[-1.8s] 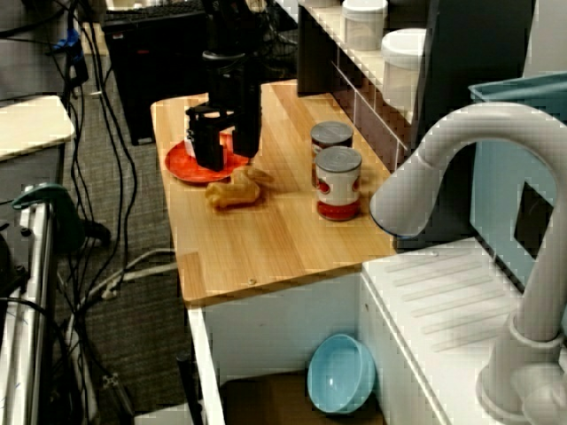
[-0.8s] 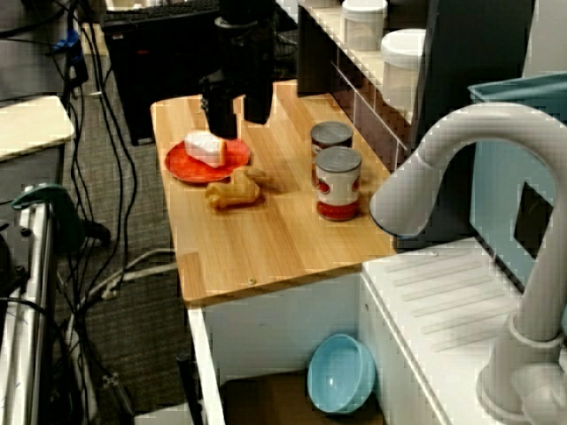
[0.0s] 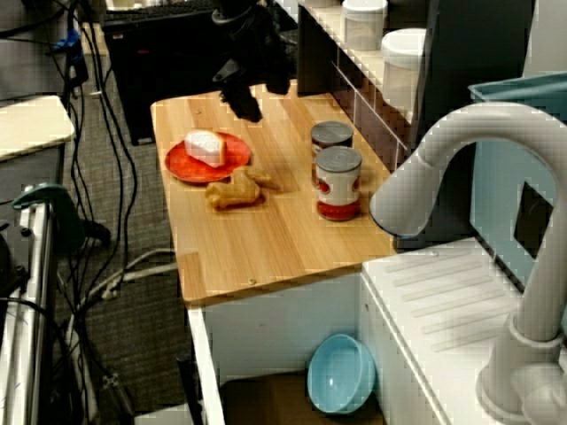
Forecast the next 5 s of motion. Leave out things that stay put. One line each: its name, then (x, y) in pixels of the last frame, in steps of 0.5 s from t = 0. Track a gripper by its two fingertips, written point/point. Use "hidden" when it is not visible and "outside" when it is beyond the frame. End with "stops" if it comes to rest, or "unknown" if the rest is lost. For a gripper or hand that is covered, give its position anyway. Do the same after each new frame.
orange-labelled can: (331, 157) (331, 157) (331, 157) (331, 157) (332, 157) (322, 174) (310, 210) (306, 273) (326, 383) (342, 410) (343, 412)
red and white tomato can: (338, 183) (338, 183) (338, 183) (338, 183) (338, 183) (341, 197) (349, 209) (358, 220) (359, 226) stops
black robot gripper: (252, 120)/(279, 92) (263, 121)/(298, 102) (285, 133)/(322, 118) (289, 136)/(328, 123) (292, 146)/(333, 132) (283, 161)/(326, 148) (273, 200)/(321, 188) (265, 238)/(318, 228) (257, 246)/(313, 240) (245, 232)/(302, 226) (238, 192)/(291, 182)

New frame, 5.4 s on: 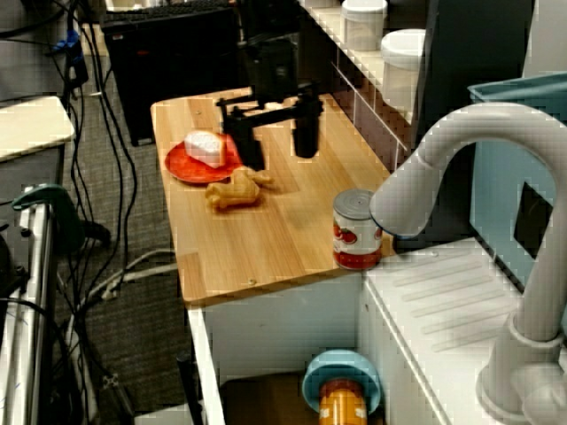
red and white tomato can: (358, 229) (358, 229) (358, 229) (358, 229) (358, 229) (322, 374) (318, 414) (320, 420) stops
black robot gripper: (255, 169)/(306, 156) (303, 169)/(348, 156) (321, 186)/(365, 174) (319, 195)/(365, 185) (319, 200)/(368, 193) (293, 227)/(346, 227) (258, 215)/(312, 217) (225, 204)/(276, 201) (201, 200)/(245, 189) (192, 194)/(230, 180) (179, 175)/(215, 161)

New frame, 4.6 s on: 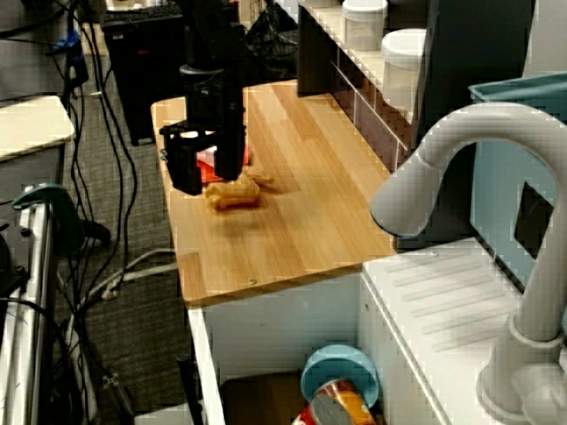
black robot gripper: (190, 193)/(228, 179) (176, 171)/(212, 156) (162, 149)/(197, 133) (160, 137)/(192, 118) (173, 135)/(200, 115) (189, 139)/(214, 118) (194, 142)/(218, 121) (196, 144)/(219, 123) (193, 147)/(217, 126) (190, 153)/(215, 131) (195, 159)/(215, 138)

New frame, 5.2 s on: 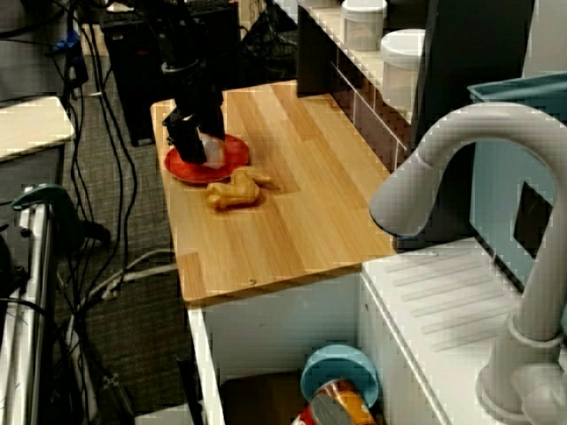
toy bread slice: (206, 149) (216, 142) (258, 148) (278, 184) (285, 201) (290, 219) stops
black robot gripper: (196, 162)/(214, 141) (205, 152)/(227, 133) (245, 157)/(269, 137) (262, 194)/(291, 175) (266, 209)/(298, 191) (261, 221)/(298, 202) (248, 205)/(284, 189) (225, 172)/(263, 160) (211, 166)/(255, 160) (218, 166)/(260, 157) (225, 174)/(265, 162)

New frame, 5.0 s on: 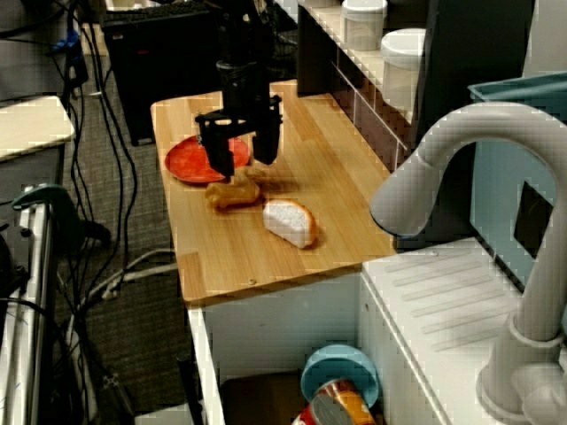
toy bread slice: (291, 223) (291, 223) (291, 223) (291, 223) (291, 223) (291, 223) (291, 223) (294, 225) (306, 230) stops
toy chicken wing: (238, 189) (238, 189) (238, 189) (238, 189) (239, 190) (241, 193) (244, 194) (251, 194) (274, 195) stops
black robot gripper: (225, 174)/(265, 162) (226, 178)/(265, 164) (227, 181)/(264, 166) (229, 184)/(266, 167) (230, 185)/(267, 168) (229, 186)/(265, 169) (230, 187)/(260, 172) (235, 186)/(253, 176) (236, 182)/(244, 178) (233, 175)/(242, 171) (224, 163)/(249, 155)

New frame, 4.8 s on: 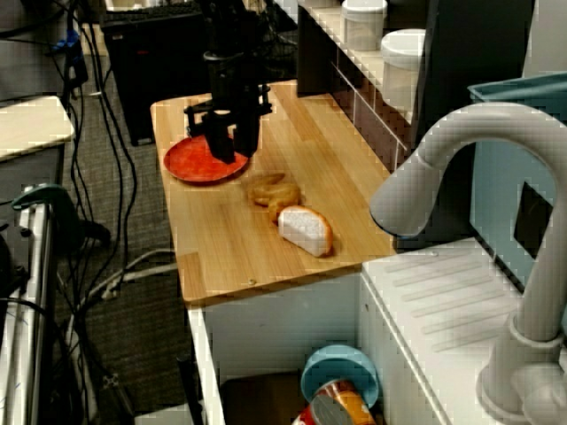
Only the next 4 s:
black robot gripper: (225, 161)/(245, 155) (222, 166)/(255, 156) (222, 173)/(262, 160) (226, 186)/(264, 170) (234, 190)/(269, 171) (249, 186)/(282, 166) (260, 187)/(291, 166) (261, 189)/(291, 168) (259, 196)/(289, 174)

